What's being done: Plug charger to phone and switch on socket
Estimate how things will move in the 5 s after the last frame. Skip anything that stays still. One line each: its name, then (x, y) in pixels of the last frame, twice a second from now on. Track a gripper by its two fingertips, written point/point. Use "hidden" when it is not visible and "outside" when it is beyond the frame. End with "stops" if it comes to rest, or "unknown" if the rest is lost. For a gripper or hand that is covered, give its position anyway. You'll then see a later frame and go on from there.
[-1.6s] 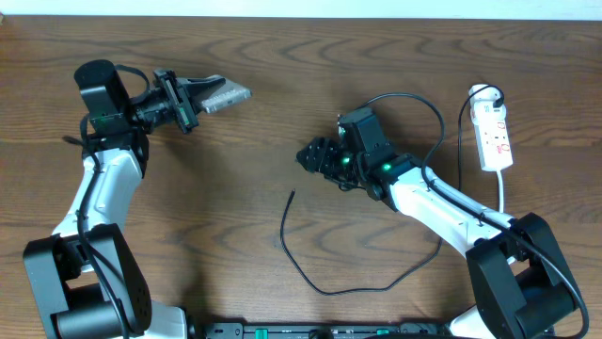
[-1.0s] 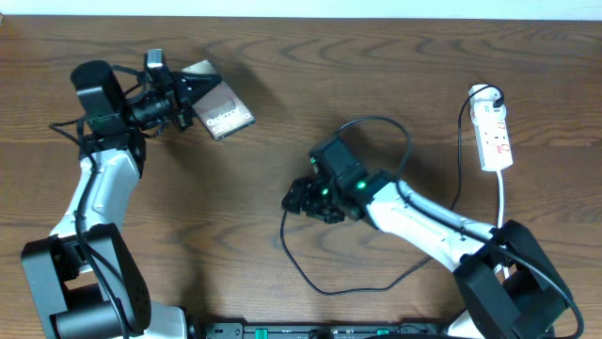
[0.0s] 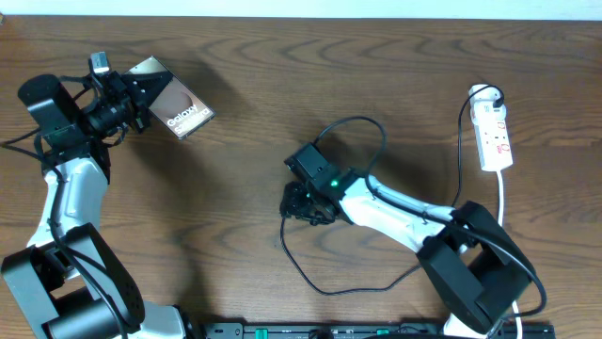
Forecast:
black charger cable: (423, 263) (423, 263) (424, 263) (430, 264) (445, 267) (454, 272) (460, 281) (467, 288) stops
robot's right gripper: (282, 208)/(303, 213) (278, 203)/(295, 207) (286, 206)/(286, 206) (287, 204)/(287, 204) (319, 181)/(319, 181) (324, 184)/(324, 184) (322, 192)/(322, 192) (356, 205)/(356, 205) (363, 199)/(380, 199) (366, 193)/(385, 195) (368, 194)/(381, 195)

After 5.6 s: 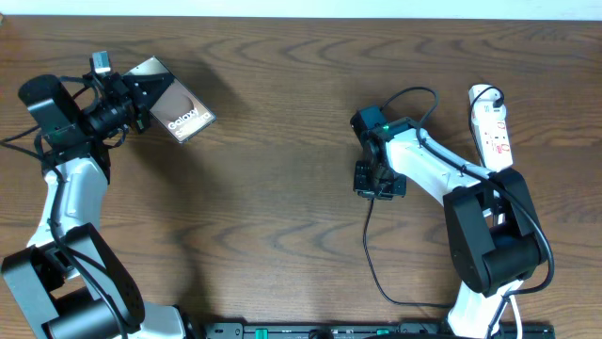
Galaxy smartphone: (171, 100) (171, 100) (171, 100) (171, 100) (171, 100) (171, 101) (172, 102) (173, 108) (196, 111) (203, 109) (220, 108)
black charger cable: (468, 288) (468, 288) (468, 288) (468, 288) (468, 288) (466, 287) (455, 283) (440, 270) (422, 261) (415, 254) (411, 250)
robot's left gripper: (171, 79)/(171, 78) (171, 79)/(171, 78) (171, 79)/(171, 78) (172, 79)/(171, 78) (172, 79)/(171, 78) (172, 79)/(171, 78) (173, 80)/(172, 79) (178, 85)/(178, 85) (211, 89)/(211, 89) (213, 88)/(213, 87) (231, 86)/(231, 86)
robot's right gripper: (370, 196)/(375, 197) (372, 197)/(372, 197) (366, 198)/(366, 198) (352, 197)/(368, 200) (357, 200)/(365, 202) (358, 200)/(358, 200) (309, 205)/(309, 205) (287, 190)/(287, 190) (262, 192)/(262, 192) (253, 185)/(253, 185) (248, 178)/(248, 178)

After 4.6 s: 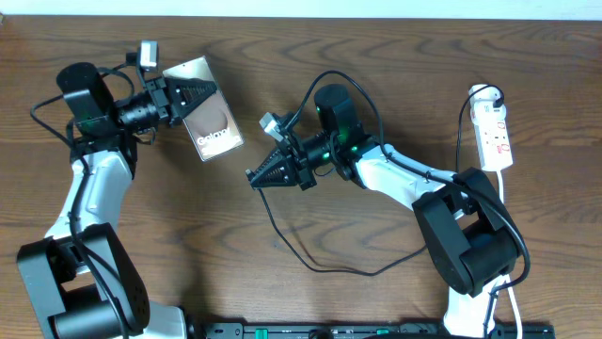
Galaxy smartphone: (203, 108) (220, 108) (221, 105) (227, 106) (227, 108) (227, 110) (227, 110) (226, 109) (226, 108) (225, 106) (223, 103)
black charger cable: (414, 253) (411, 249) (410, 248) (409, 248) (409, 248) (409, 248) (409, 247) stops
robot's left gripper: (215, 87)/(215, 87) (231, 86)/(231, 85) (231, 83)/(231, 82) (239, 85)/(239, 85) (240, 88)/(240, 88) (241, 90)/(241, 90) (241, 91)/(241, 91) (242, 91)/(242, 91) (242, 90)/(242, 91) (241, 87)/(241, 87) (239, 83)/(239, 83)
robot's right gripper: (252, 183)/(252, 183) (248, 178)/(248, 178) (246, 175)/(246, 175) (246, 174)/(246, 174) (246, 174)/(246, 174) (247, 172)/(247, 172) (247, 172)/(247, 172) (246, 171)/(246, 171) (246, 170)/(246, 170) (244, 166)/(244, 166) (242, 161)/(242, 161)

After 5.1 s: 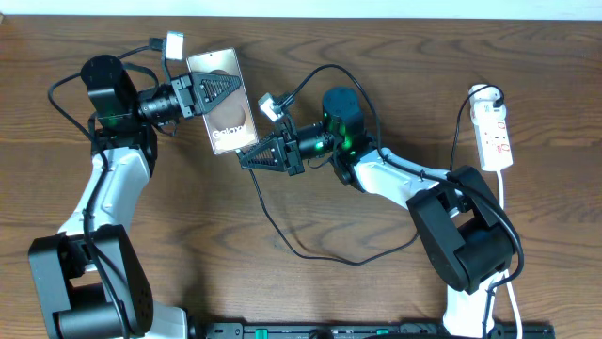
Galaxy smartphone: (223, 102) (222, 97) (220, 90) (221, 90) (223, 91) (217, 103) (183, 124) (186, 156) (190, 171) (194, 180) (195, 181)
black charger cable: (404, 245) (402, 243) (397, 240) (396, 239) (398, 239) (397, 239) (388, 239) (389, 250) (391, 254) stops
robot's left gripper: (239, 83)/(239, 83) (237, 77)/(237, 77) (234, 70)/(234, 70) (237, 75)/(237, 75) (237, 76)/(238, 76) (238, 83)/(238, 83) (190, 115)/(191, 114) (189, 145)/(190, 144) (191, 170)/(193, 169) (195, 172)/(196, 171) (195, 176)/(198, 173)
robot's right gripper: (242, 160)/(242, 160) (242, 155)/(242, 155) (240, 146)/(240, 146) (245, 143)/(245, 143) (246, 142)/(246, 141) (251, 133)/(254, 113) (275, 118)/(279, 104) (280, 125)/(288, 118) (280, 130)/(289, 122) stops

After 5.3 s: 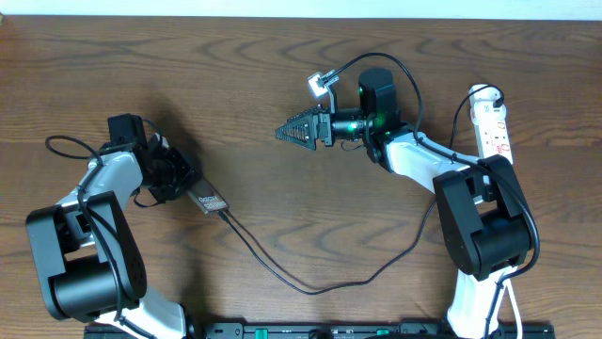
Galaxy smartphone: (196, 183) (214, 180) stops
robot's left gripper: (196, 179)/(199, 175) (195, 189)/(208, 174) (177, 197)/(201, 173) (163, 167)/(192, 144) (164, 166)/(193, 143) (165, 167)/(194, 144) stops
robot's right gripper: (278, 132)/(288, 124) (278, 132)/(288, 124) (278, 133)/(288, 125) (299, 144)/(329, 149) (403, 69)/(448, 78) (520, 61)/(558, 78) (495, 88)/(529, 97) (500, 97)/(538, 105) (484, 111)/(516, 120) (479, 112)/(509, 121) (477, 110)/(506, 118)

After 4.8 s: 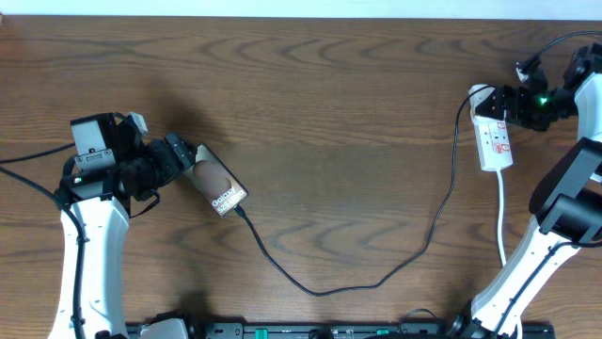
robot's right gripper: (478, 110)/(508, 119) (475, 111)/(504, 119) (473, 114)/(502, 123) (474, 115)/(501, 125) (471, 116)/(496, 127) (470, 117)/(496, 127) (473, 115)/(502, 124) (474, 113)/(505, 123) (472, 111)/(501, 121) stops

